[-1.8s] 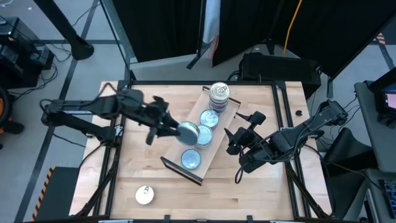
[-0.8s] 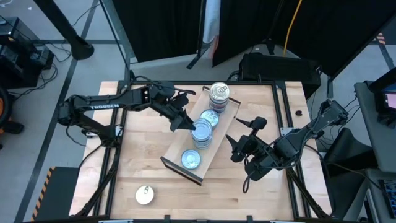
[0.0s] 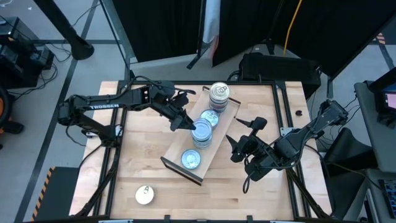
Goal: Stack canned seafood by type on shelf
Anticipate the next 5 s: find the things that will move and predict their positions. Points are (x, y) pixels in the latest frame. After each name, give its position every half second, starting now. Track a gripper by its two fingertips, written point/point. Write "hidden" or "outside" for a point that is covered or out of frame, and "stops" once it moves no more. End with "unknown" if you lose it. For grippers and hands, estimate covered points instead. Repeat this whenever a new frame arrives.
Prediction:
robot's left gripper: (195, 125)/(195, 129) (195, 125)/(195, 129) (195, 125)/(195, 129) (196, 125)/(195, 131) (197, 119)/(197, 125) (160, 114)/(158, 124) (151, 168)/(148, 175) (141, 195)/(139, 199) (134, 202)/(133, 206) (135, 198)/(136, 201) (135, 198)/(135, 198)
robot's right gripper: (227, 134)/(237, 119) (227, 134)/(237, 119) (227, 134)/(237, 119) (227, 134)/(237, 119) (227, 134)/(237, 119) (227, 136)/(236, 121) (225, 141)/(235, 125) (225, 149)/(236, 135) (222, 156)/(233, 143) (220, 162)/(230, 148) (220, 163)/(230, 149)

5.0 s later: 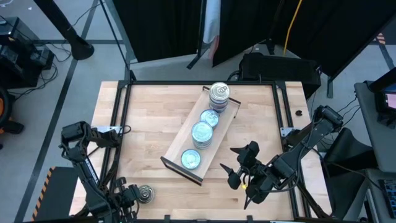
can with gold pull-tab lid: (145, 194) (143, 193) (142, 192) (145, 193) (146, 194) (146, 194) (149, 185) (154, 173) (158, 162) (168, 168) (171, 164)
robot's left gripper: (135, 198)/(135, 198) (134, 195)/(134, 195) (132, 196)/(132, 196) (140, 202)/(139, 206) (147, 184)/(141, 201) (148, 183)/(142, 197) (148, 191)/(145, 200) (150, 173)/(145, 185) (155, 154)/(153, 162) (166, 161)/(166, 168) (170, 157)/(169, 164)
robot's right gripper: (220, 163)/(230, 149) (220, 164)/(229, 149) (220, 164)/(229, 149) (219, 165)/(228, 150) (219, 167)/(228, 152) (219, 169)/(227, 153) (211, 184)/(214, 164) (199, 179)/(195, 180) (179, 162)/(176, 174) (174, 163)/(172, 176) (174, 165)/(173, 171)

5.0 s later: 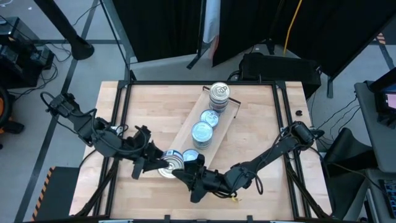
can with gold pull-tab lid: (171, 164) (178, 154) (228, 74) (223, 78) (221, 82) (220, 85) (218, 85) (218, 85) (219, 86) stops
robot's left gripper: (170, 157)/(169, 164) (161, 133)/(156, 154) (157, 125)/(162, 141) stops
robot's right gripper: (174, 165)/(173, 171) (179, 157)/(178, 162) (222, 88)/(231, 84) (216, 84)/(217, 76) (223, 92)/(222, 85) (220, 93)/(219, 85) (218, 93)/(216, 85) (217, 92)/(215, 84) (218, 94)/(216, 85) (220, 97)/(218, 82) (219, 97)/(218, 81)

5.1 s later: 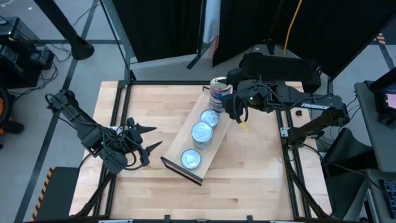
robot's left gripper: (157, 128)/(163, 141) (158, 129)/(163, 143) (158, 130)/(163, 144) (158, 130)/(163, 144) (160, 126)/(163, 136) (168, 129)/(169, 129) (166, 131)/(166, 131) (157, 128)/(157, 128) stops
robot's right gripper: (219, 97)/(218, 81) (217, 98)/(217, 81) (216, 100)/(216, 83) (222, 105)/(224, 86) (244, 127)/(243, 115) (243, 143)/(243, 142) (244, 143)/(244, 143) (243, 144)/(243, 144) (244, 147)/(244, 147) stops

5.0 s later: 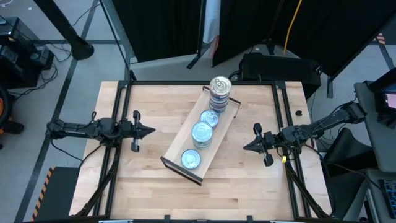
robot's right gripper: (243, 148)/(243, 148) (246, 149)/(246, 149) (253, 149)/(253, 149) (250, 140)/(250, 140) (248, 133)/(248, 133) stops

